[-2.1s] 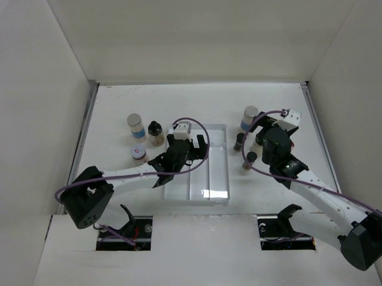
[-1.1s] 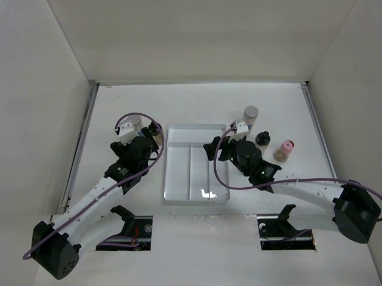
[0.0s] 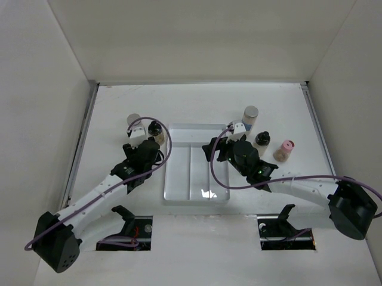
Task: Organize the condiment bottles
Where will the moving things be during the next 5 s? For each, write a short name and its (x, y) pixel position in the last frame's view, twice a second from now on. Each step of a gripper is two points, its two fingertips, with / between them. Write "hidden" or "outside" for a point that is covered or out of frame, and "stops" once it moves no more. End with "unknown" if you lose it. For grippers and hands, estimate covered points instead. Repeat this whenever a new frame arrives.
black-capped bottle of white powder: (261, 144) (261, 144) (261, 144) (261, 144) (261, 144) (261, 144) (261, 144) hidden (214, 128) (203, 129) (198, 129)
robot's left gripper: (139, 154)/(152, 150) (170, 126)/(184, 125) (171, 126)/(185, 125) (172, 121)/(194, 119) (185, 137)/(195, 137) (188, 142)/(200, 143) (185, 142)/(198, 143) (180, 140)/(194, 140) (175, 139)/(189, 139) (172, 141)/(186, 139) (165, 138)/(180, 135)
robot's right gripper: (203, 146)/(220, 141) (217, 136)/(234, 136) (217, 136)/(234, 136) (231, 129)/(240, 130) (260, 125)/(278, 133) (255, 131)/(273, 137) (259, 133)/(272, 138) (233, 103)/(248, 104) (212, 120)/(225, 120) (197, 122)/(210, 121) (195, 120)/(214, 119)

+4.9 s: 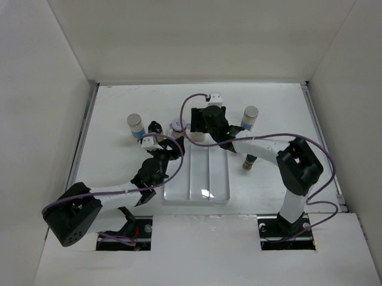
black-capped bottle of brown seasoning: (156, 133) (156, 133) hidden hidden hidden hidden hidden (192, 107) hidden hidden (217, 132)
robot's left gripper: (168, 138)/(181, 136) (147, 125)/(165, 117) (145, 134)/(160, 130) (146, 132)/(161, 128) (148, 126)/(161, 122) (149, 128)/(161, 124) (152, 116)/(166, 112) (199, 99)/(214, 100) (213, 119)/(226, 122) (212, 124)/(224, 127) (205, 113)/(226, 115)
robot's right gripper: (193, 122)/(211, 120) (224, 134)/(230, 134) (221, 140)/(235, 140) (220, 142)/(234, 141) (219, 142)/(234, 142) (220, 142)/(235, 141) (222, 142)/(238, 141) (246, 134)/(260, 137) (250, 133)/(265, 138) stops

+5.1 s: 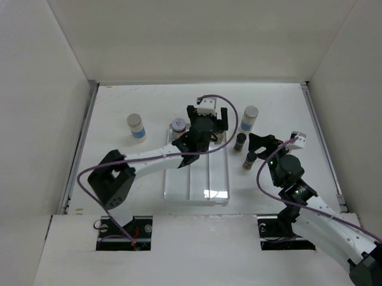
silver-lidded blue-label shaker: (136, 127) hidden hidden hidden hidden (179, 145) stops
silver-lidded blue-label shaker: (249, 119) (249, 119) (249, 119) (249, 119) (249, 119) (249, 119) (249, 119) (248, 119) (232, 128) (215, 136) (196, 152)
robot's left gripper: (202, 111)/(224, 113) (123, 117)/(144, 106) (121, 126)/(139, 117) (128, 125)/(140, 120) (157, 126)/(171, 125) (171, 136)/(185, 136) (168, 137)/(190, 138) (142, 136)/(162, 129) (129, 144)/(144, 132) (128, 147)/(141, 134) (131, 153)/(141, 138)
robot's right gripper: (251, 133)/(264, 138) (246, 136)/(258, 140) (240, 138)/(255, 142) (238, 139)/(254, 142) (240, 138)/(253, 141) (241, 137)/(255, 140) (242, 115)/(262, 120) (243, 112)/(262, 116) (245, 113)/(257, 115) (231, 107)/(246, 106) (182, 162)/(194, 153)

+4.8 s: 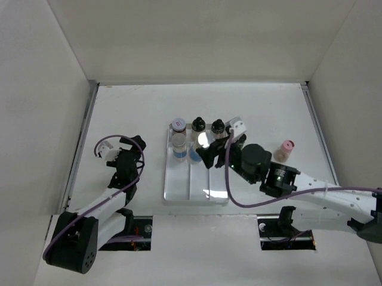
silver-lidded blue-label shaker: (201, 147) (191, 158) (181, 169) (174, 177) stops
small black-lidded dark spice jar: (239, 142) (239, 142) (239, 142) hidden (239, 142) hidden (202, 148) stops
small black-lidded brown spice jar: hidden hidden hidden hidden (249, 161) (249, 161) hidden hidden (249, 161) (247, 161) (224, 166)
robot's left gripper: (128, 151)/(138, 136) (133, 152)/(143, 137) (134, 151)/(144, 136) (135, 150)/(145, 136) (136, 150)/(146, 135) (137, 150)/(147, 135) (139, 149)/(149, 135) (140, 150)/(150, 136) stops
robot's right gripper: (197, 147)/(210, 140) (174, 170)/(185, 162) (166, 180)/(182, 166) (230, 123)/(238, 123) (237, 135)/(251, 136) (236, 131)/(246, 132) (204, 144)/(214, 142) (197, 146)/(206, 143) (208, 137)/(227, 134) (244, 151)/(262, 155) (238, 154)/(248, 154)

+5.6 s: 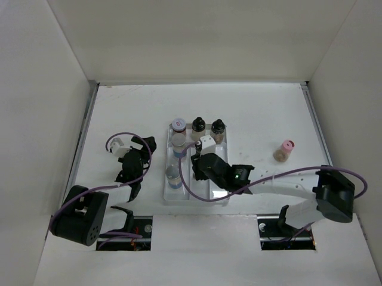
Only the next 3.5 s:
pink-capped bottle: (284, 151) (284, 151) (284, 151) hidden (251, 145) (219, 155) stops
robot's right gripper: (193, 167)/(202, 163) (189, 174)/(204, 167) (240, 131)/(260, 136) (282, 140)/(297, 151) (252, 136)/(263, 140) (215, 149)/(226, 148) (209, 147)/(228, 144) (245, 122)/(263, 129)

